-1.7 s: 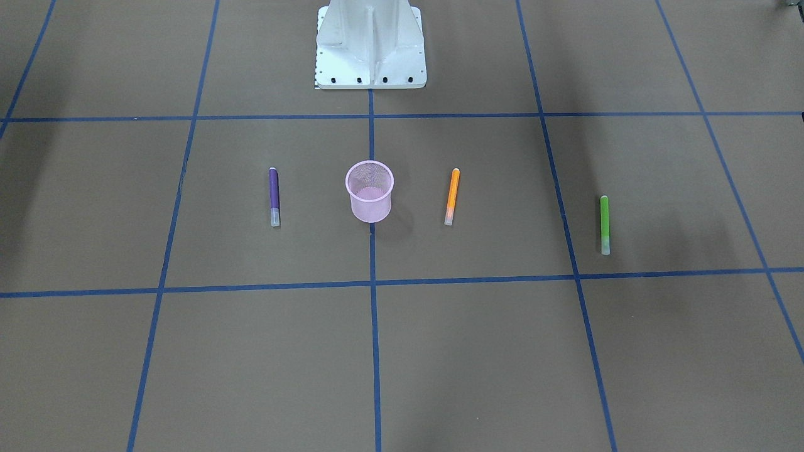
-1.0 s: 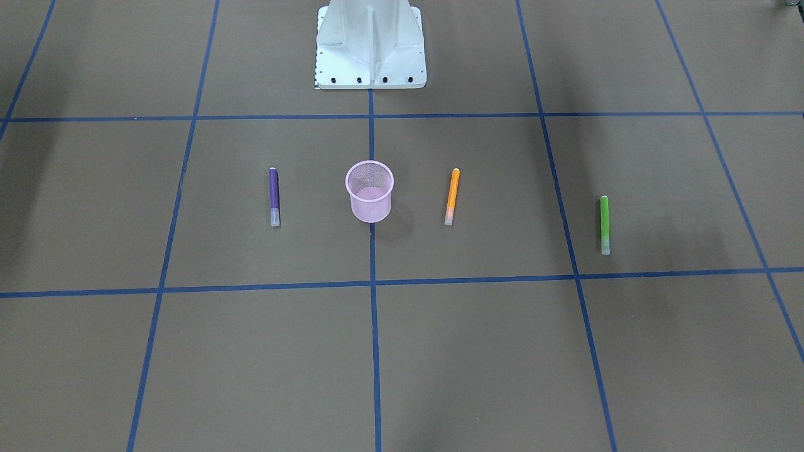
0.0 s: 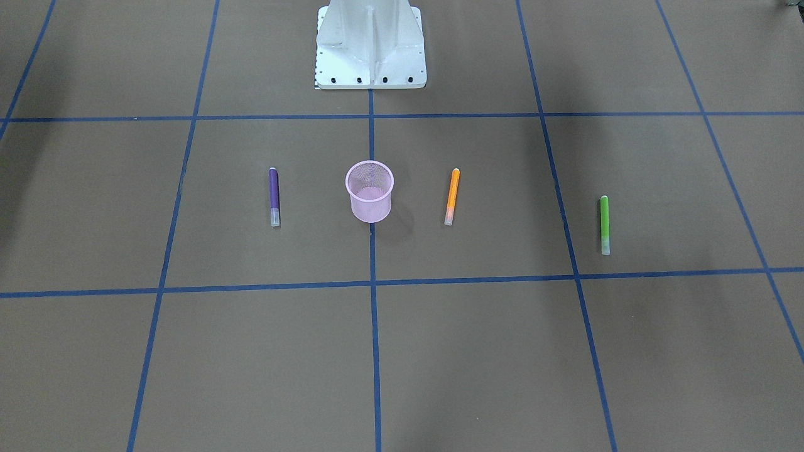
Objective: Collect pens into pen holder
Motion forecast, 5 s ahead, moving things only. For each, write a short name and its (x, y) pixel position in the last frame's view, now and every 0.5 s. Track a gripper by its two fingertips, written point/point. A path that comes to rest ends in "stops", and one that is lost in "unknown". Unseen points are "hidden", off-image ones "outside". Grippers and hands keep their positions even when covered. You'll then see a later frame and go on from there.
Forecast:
robot's right gripper: outside outside outside outside outside outside outside outside outside outside (99, 216)/(89, 222)

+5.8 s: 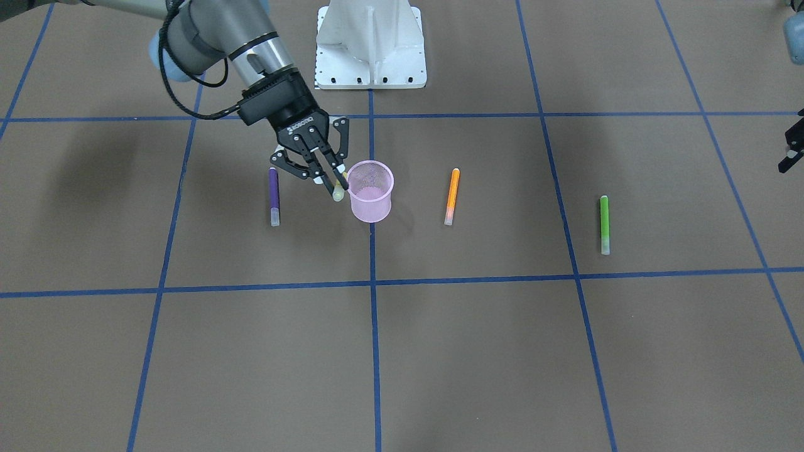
yellow pen: (339, 178) (353, 184) (366, 190) stops
green pen: (604, 225) (604, 225) (604, 225) (604, 225) (604, 225) (604, 225) (604, 225) (604, 225) (594, 224) (581, 222) (568, 221)
robot's left gripper: outside/(785, 173) outside/(779, 176) outside/(778, 182) (779, 212)/(727, 190) (705, 224)/(657, 209) (661, 246)/(616, 233) (638, 247)/(600, 236) (614, 244)/(594, 238) (608, 246)/(594, 241) (603, 245)/(595, 242) (572, 239)/(564, 235)
robot's right gripper: (345, 191)/(336, 196) (377, 184)/(369, 188) (390, 171)/(363, 184) (387, 175)/(339, 197) (318, 222)/(265, 240) (178, 238)/(119, 263) (93, 238)/(32, 266) (71, 236)/(9, 264) stops

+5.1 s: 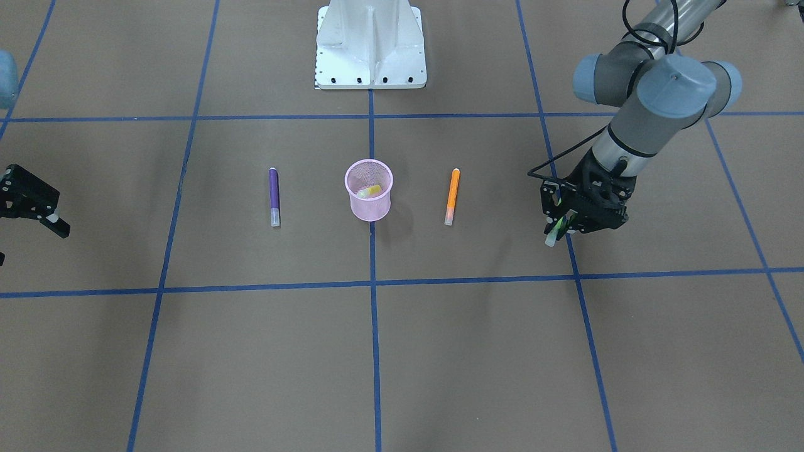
green pen: (565, 221) (494, 191) (422, 162) (390, 158) (371, 168) (371, 191) stops
robot's left gripper: (557, 237)/(549, 233) (478, 214)/(470, 207) (404, 178)/(398, 170) (372, 174)/(365, 168) (353, 178)/(346, 171) (373, 184)/(338, 147) (431, 176)/(389, 144) (580, 167)/(524, 142) (698, 167)/(633, 146) (708, 159)/(641, 137) (709, 147)/(643, 126)
robot's right gripper: (66, 235)/(5, 263) (63, 234)/(3, 261) (62, 233)/(1, 260) (62, 233)/(1, 260) (63, 235)/(2, 262) (64, 235)/(3, 262) (68, 234)/(9, 257) (113, 234)/(57, 248) (199, 224)/(149, 230) (262, 203)/(217, 211) (282, 196)/(240, 204)

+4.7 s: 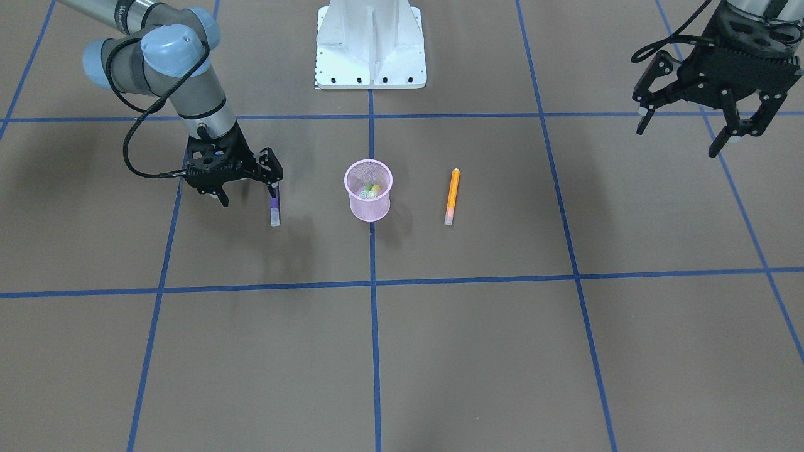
purple pen: (274, 197) (273, 197) (273, 197) (276, 202) (281, 207) (300, 201) (329, 185) (346, 183) (356, 188) (367, 193) (368, 193)
robot's left gripper: (708, 154)/(642, 133) (710, 145)/(644, 124) (713, 144)/(647, 124) (715, 144)/(648, 124) (712, 146)/(647, 126) (708, 154)/(644, 135) (706, 167)/(642, 147) (706, 170)/(642, 151) (706, 171)/(643, 152) (671, 175)/(613, 154) (583, 197)/(535, 177)
robot's right gripper: (273, 197)/(229, 206) (288, 198)/(248, 206) (281, 204)/(265, 207) (279, 207)/(270, 209) (285, 212)/(277, 214) (302, 217)/(293, 218) (336, 194)/(326, 196) (348, 187)/(339, 188) (367, 186)/(340, 190) (367, 181)/(320, 185) (302, 208)/(251, 207)

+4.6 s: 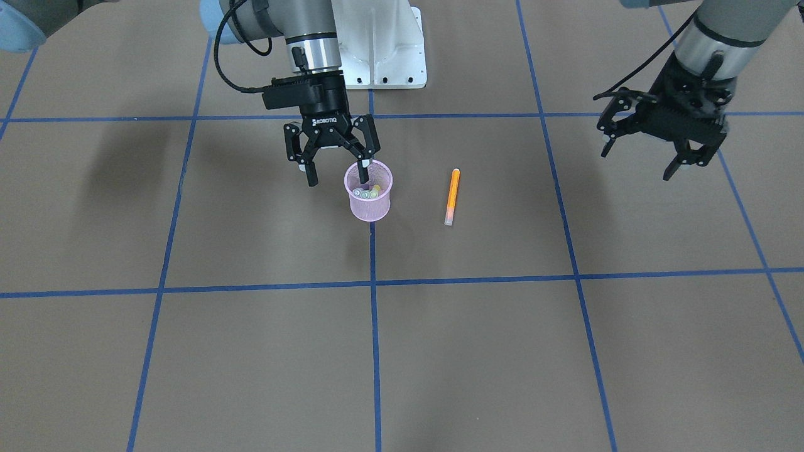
orange pen: (452, 197) (452, 197) (452, 197) (452, 197) (452, 197) (452, 197) (452, 197) (452, 197) (442, 191) (423, 179) (404, 173)
robot's left gripper: (660, 178)/(603, 156) (575, 198)/(528, 179) (518, 209)/(475, 194) (487, 209)/(446, 198) (467, 215)/(440, 208) (466, 218)/(445, 212) (460, 215)/(444, 211) (457, 213)/(442, 208) (451, 210)/(444, 208) (427, 193)/(419, 189) (383, 180)/(375, 173)
robot's right gripper: (362, 185)/(314, 187) (291, 211)/(239, 209) (184, 220)/(127, 225) (100, 218)/(40, 228) (75, 215)/(14, 227) stops

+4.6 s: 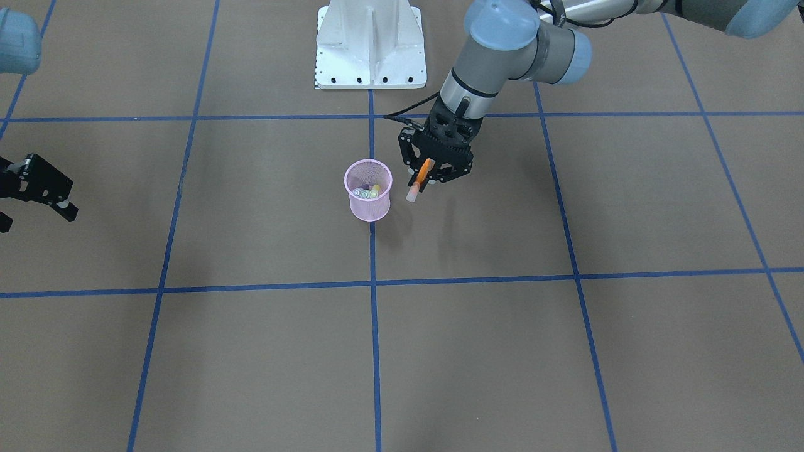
orange pen: (421, 177) (402, 172) (382, 167) (373, 170) (372, 180) (371, 190) stops
robot's left gripper: (420, 189)/(412, 185) (380, 181)/(372, 174) (367, 181)/(360, 173) (362, 175)/(355, 168) (367, 180)/(348, 158) (409, 200)/(377, 170) (540, 217)/(495, 192) (721, 210)/(666, 186) outside/(793, 163) outside outside
robot's right gripper: (73, 217)/(12, 229) (72, 217)/(10, 228) (71, 216)/(10, 228) (71, 217)/(9, 228) (68, 218)/(6, 229) (40, 223)/outside outside outside outside stops

